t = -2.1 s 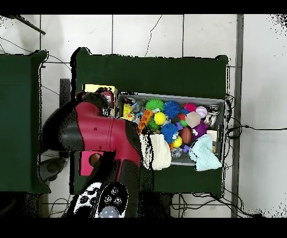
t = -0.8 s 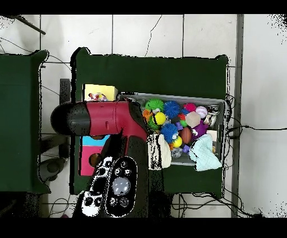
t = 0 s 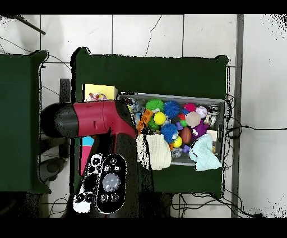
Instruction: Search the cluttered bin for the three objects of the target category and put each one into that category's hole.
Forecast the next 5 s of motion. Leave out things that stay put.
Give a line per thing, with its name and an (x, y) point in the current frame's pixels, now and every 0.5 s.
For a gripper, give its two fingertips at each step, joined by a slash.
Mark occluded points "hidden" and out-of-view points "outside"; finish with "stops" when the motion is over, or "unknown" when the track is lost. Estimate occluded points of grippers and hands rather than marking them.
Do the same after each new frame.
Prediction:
gripper: (103, 109)/(103, 109) (98, 106)/(98, 106) (97, 106)/(97, 106) (99, 109)/(99, 109) (100, 112)/(100, 112) (99, 115)/(99, 115) (99, 115)/(99, 115) (96, 105)/(96, 105) (92, 93)/(92, 93) (95, 94)/(95, 94) (97, 92)/(97, 92)

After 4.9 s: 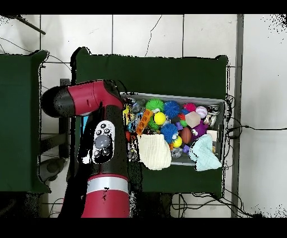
gripper: (97, 92)/(97, 92) (99, 92)/(99, 92) (99, 92)/(99, 92) (101, 98)/(101, 98) (101, 99)/(101, 99) (100, 95)/(100, 95) (101, 93)/(101, 93) (101, 94)/(101, 94) (101, 97)/(101, 97) (101, 98)/(101, 98) (100, 99)/(100, 99)

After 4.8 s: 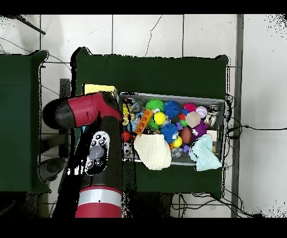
gripper: (100, 99)/(100, 99) (100, 99)/(100, 99) (101, 101)/(101, 101) (102, 98)/(102, 98) (101, 95)/(101, 95) (100, 92)/(100, 92) (100, 92)/(100, 92) (101, 92)/(101, 92) (101, 92)/(101, 92) stops

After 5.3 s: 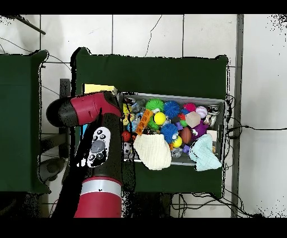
gripper: (101, 97)/(101, 97) (98, 96)/(98, 96) (96, 96)/(96, 96) (95, 99)/(95, 99) (88, 96)/(88, 96) (85, 94)/(85, 94) (90, 90)/(90, 90) (98, 97)/(98, 97) (101, 100)/(101, 100) (103, 103)/(103, 103) (104, 104)/(104, 104)

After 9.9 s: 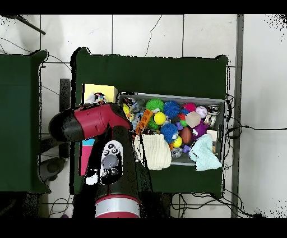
gripper: (100, 105)/(100, 105) (99, 103)/(99, 103) (98, 101)/(98, 101) (99, 97)/(99, 97) (98, 94)/(98, 94) (98, 95)/(98, 95) (99, 103)/(99, 103) (94, 102)/(94, 102) (92, 102)/(92, 102) (91, 106)/(91, 106) (92, 108)/(92, 108)

